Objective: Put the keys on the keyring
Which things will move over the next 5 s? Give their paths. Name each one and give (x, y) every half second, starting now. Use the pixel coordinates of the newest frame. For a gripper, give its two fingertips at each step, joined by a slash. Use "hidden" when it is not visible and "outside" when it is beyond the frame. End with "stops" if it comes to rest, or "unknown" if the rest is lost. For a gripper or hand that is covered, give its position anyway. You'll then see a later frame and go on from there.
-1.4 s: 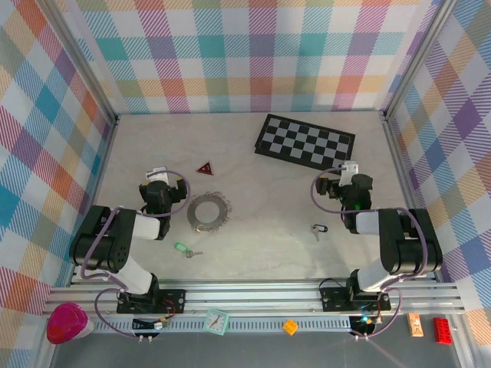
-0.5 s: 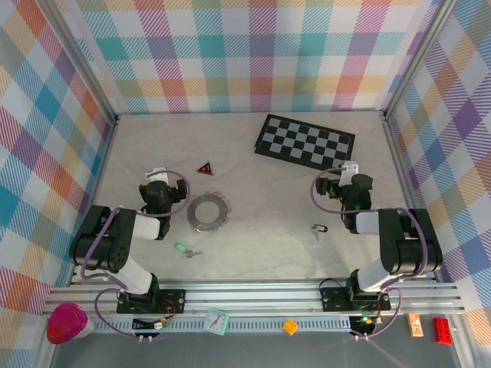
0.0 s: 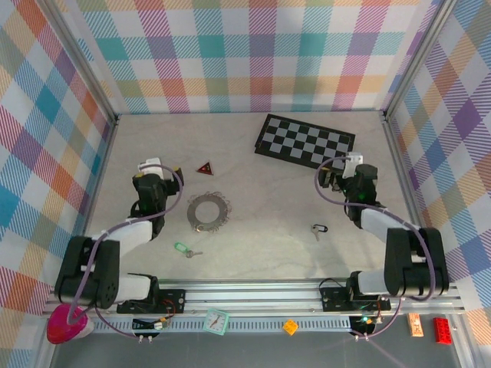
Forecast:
metal disc keyring with small rings: (209, 212) (209, 212) (209, 212) (209, 212) (209, 212) (209, 212) (209, 213) (222, 219) (231, 223) (238, 226) (243, 228)
robot's left gripper: (146, 174)/(173, 170) (157, 182)/(181, 173) (171, 212)/(191, 198) (175, 212)/(195, 198) (172, 213)/(192, 199) (173, 213)/(192, 199) (175, 215)/(195, 201) (176, 215)/(195, 201) (192, 218)/(211, 209) (181, 221)/(201, 209) (145, 223)/(165, 205)
robot's right gripper: (324, 170)/(350, 169) (316, 176)/(336, 182) (268, 205)/(284, 208) (234, 199)/(244, 197) (225, 204)/(232, 198) (221, 207)/(228, 201) (224, 213)/(229, 209) (243, 220)/(243, 220) (264, 232)/(267, 229) (248, 219)/(256, 212) (220, 212)/(228, 204)

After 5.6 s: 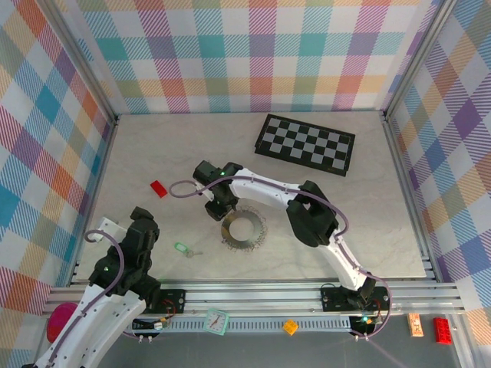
metal disc keyring with small rings: (243, 228) (243, 228) (243, 228) (238, 224) (233, 220) (233, 215) (243, 211) (250, 216) (250, 222) (247, 224) (243, 226)
robot's left gripper: (119, 236)/(135, 212) (120, 236)/(136, 212) (121, 235)/(136, 211) (121, 233)/(136, 211) (134, 213)/(150, 200) (186, 188)/(201, 191) (216, 177)/(223, 189) (231, 199)/(233, 209) (240, 209)/(240, 217) (241, 212)/(241, 212) (237, 214)/(237, 214)
robot's right gripper: (217, 216)/(224, 209) (222, 220)/(228, 214) (224, 218)/(227, 213) (228, 215)/(228, 215) (226, 211)/(226, 211) (236, 203)/(236, 203) (245, 196)/(245, 196) (246, 206)/(246, 206) (243, 209)/(243, 209) (242, 212)/(242, 212) (247, 219)/(248, 209)

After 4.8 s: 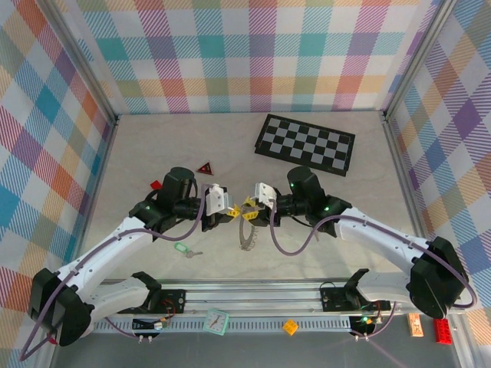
metal disc keyring with small rings: (248, 225) (236, 227) (239, 228) (242, 229) (245, 231) (244, 226) (245, 228) (245, 229) (245, 228) (242, 235) (242, 235)
robot's left gripper: (240, 213)/(240, 213) (236, 216)/(236, 216) (236, 217)/(236, 217) (229, 206)/(232, 213) (239, 209)/(240, 215) (237, 212)/(239, 220) (240, 217)/(241, 221) (240, 220)/(240, 220) (241, 219)/(241, 219) (240, 226)/(240, 226) (240, 226)/(240, 226)
robot's right gripper: (244, 216)/(244, 206) (246, 221)/(246, 213) (238, 219)/(238, 218) (244, 220)/(244, 220) (243, 218)/(243, 218) (245, 215)/(245, 215) (243, 220)/(243, 220) (244, 222)/(245, 214) (246, 222)/(247, 214) (245, 224)/(245, 218) (245, 226)/(245, 226)

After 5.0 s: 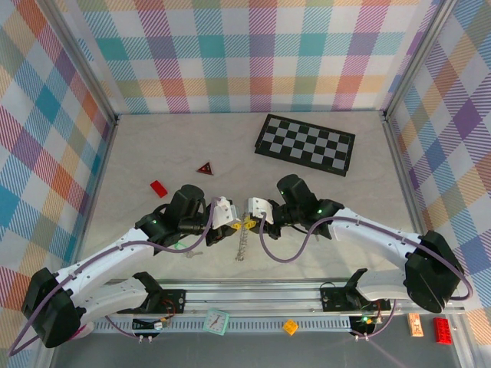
metal disc keyring with small rings: (242, 235) (244, 234) (245, 235) (244, 238) (242, 235) (238, 231) (237, 224) stops
robot's left gripper: (240, 226)/(240, 226) (236, 224)/(238, 232) (238, 222)/(240, 229) (242, 227)/(242, 227) (239, 225)/(239, 225) (236, 219)/(236, 219) (234, 212)/(234, 212) stops
robot's right gripper: (245, 226)/(245, 226) (245, 227)/(245, 227) (245, 226)/(245, 226) (244, 227)/(244, 227) (252, 218)/(255, 209) (288, 220)/(297, 219) (306, 223)/(315, 225) (310, 227)/(320, 229) (311, 224)/(319, 224) (314, 223)/(317, 223) (314, 223)/(314, 223)

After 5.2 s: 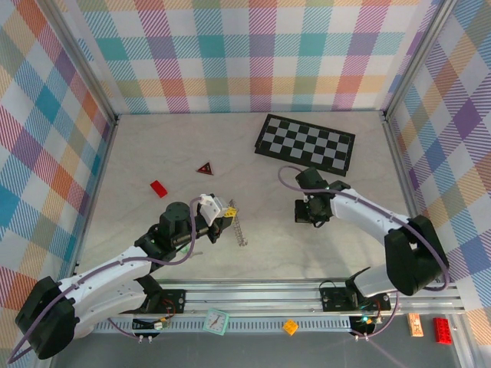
key with black tag: hidden (283, 224) (283, 223) (283, 223) (283, 223) (283, 223) (284, 224) (269, 216) (252, 217) (246, 217) (245, 216)
robot's right gripper: (303, 218)/(303, 218) (281, 222)/(281, 222) (278, 219)/(278, 219) (278, 219)/(278, 219) (277, 219)/(279, 219) (277, 220)/(280, 220) (279, 220)/(279, 220) (267, 211)/(267, 211) (251, 212)/(251, 212) (246, 215)/(246, 215) (245, 213)/(245, 213)

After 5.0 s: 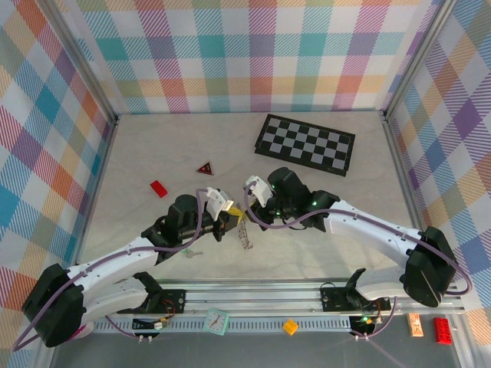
metal disc keyring with small rings: (243, 227) (244, 227) (244, 227) (243, 226) (242, 227) (241, 227) (244, 231) (247, 236) (247, 237) (243, 237) (249, 236)
robot's left gripper: (242, 214)/(242, 214) (242, 215)/(242, 215) (242, 215)/(242, 215) (241, 214)/(241, 214) (238, 213)/(238, 213) (239, 212)/(239, 212) (244, 221)/(244, 221) (246, 223)/(246, 223) (241, 218)/(245, 228) (243, 222)/(245, 229) (245, 229)/(245, 229)
robot's right gripper: (245, 213)/(245, 213) (244, 212)/(244, 212) (244, 211)/(244, 211) (246, 208)/(246, 208) (244, 211)/(244, 211) (252, 214)/(261, 204) (249, 226)/(251, 215) (248, 224)/(248, 221) (250, 224)/(250, 224) (247, 226)/(247, 226) (246, 227)/(246, 218)

